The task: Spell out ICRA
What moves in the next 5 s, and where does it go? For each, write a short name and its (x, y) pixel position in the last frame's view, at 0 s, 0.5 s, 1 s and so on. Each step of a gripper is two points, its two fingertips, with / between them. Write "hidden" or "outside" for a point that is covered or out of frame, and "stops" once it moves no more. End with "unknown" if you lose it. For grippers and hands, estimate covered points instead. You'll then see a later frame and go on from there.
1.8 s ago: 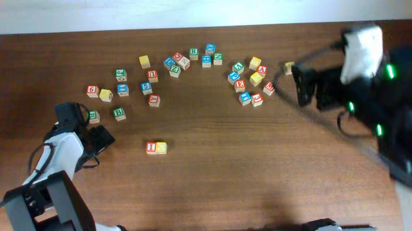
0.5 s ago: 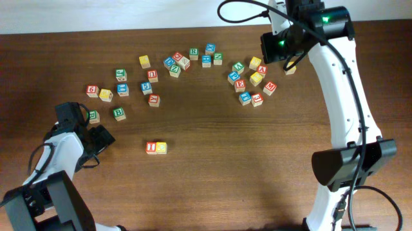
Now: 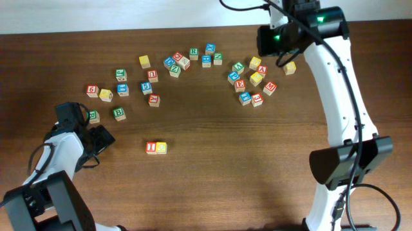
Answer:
green R letter block: (194, 54) (194, 54) (194, 54) (194, 54) (194, 54) hidden hidden hidden hidden (217, 84) (212, 106)
robot's right gripper: (256, 46)/(260, 46) (214, 10)/(217, 9) (199, 23)/(203, 22) (197, 35)/(203, 34) (191, 35)/(208, 33) (187, 47)/(204, 44) (183, 50)/(199, 47) (190, 52)/(197, 51) (191, 32)/(196, 31) (212, 63)/(218, 61) (207, 121)/(212, 120)

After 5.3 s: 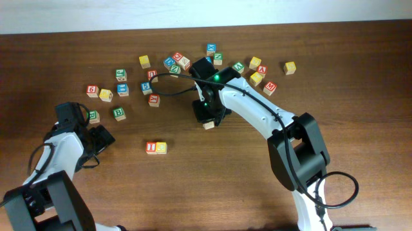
green R letter block: (208, 123) (201, 126) (199, 127) (199, 127) (199, 127) (199, 127) (199, 128) (199, 132) (198, 136) stops
robot's right gripper: (202, 120)/(208, 118) (194, 122)/(200, 120) (195, 120)/(202, 118) (195, 112)/(205, 109) (197, 112)/(205, 110) (198, 115)/(199, 115) (201, 122)/(201, 122) (205, 124)/(205, 124) (206, 138)/(206, 138) (207, 138)/(207, 138) (205, 129)/(205, 129)

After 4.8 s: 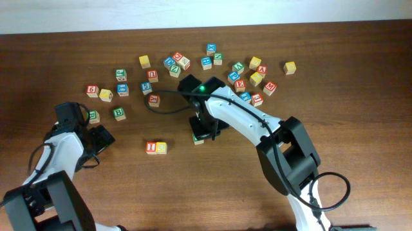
green R letter block: (198, 139) (198, 139) (198, 139) (198, 139) (198, 139) (198, 139) (198, 139) (195, 140) (189, 142) (184, 144) (184, 145)
robot's right gripper: (209, 136)/(209, 136) (199, 130)/(199, 130) (195, 128)/(196, 128) (209, 132)/(210, 132) (205, 134)/(206, 133) (204, 135)/(205, 135) (203, 136)/(204, 136) (206, 138)/(206, 138) (193, 145)/(193, 145) stops

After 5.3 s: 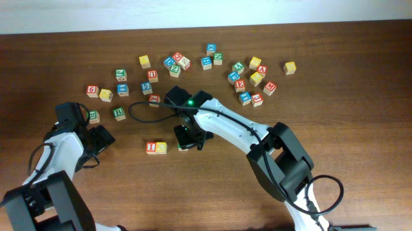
robot's right gripper: (190, 146)/(190, 146) (189, 145)/(189, 145) (188, 143)/(188, 143) (185, 145)/(185, 145) (186, 145)/(186, 145) (188, 131)/(188, 131) (184, 122)/(184, 122) (181, 122)/(182, 122) (180, 121)/(180, 121) (179, 131)/(179, 131) (179, 136)/(180, 135)

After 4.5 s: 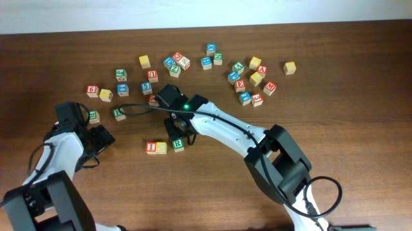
robot's right gripper: (179, 132)/(179, 131) (179, 136)/(180, 136) (183, 129)/(183, 129) (191, 138)/(193, 137) (189, 141)/(189, 141) (186, 143)/(186, 143) (185, 144)/(185, 144) stops

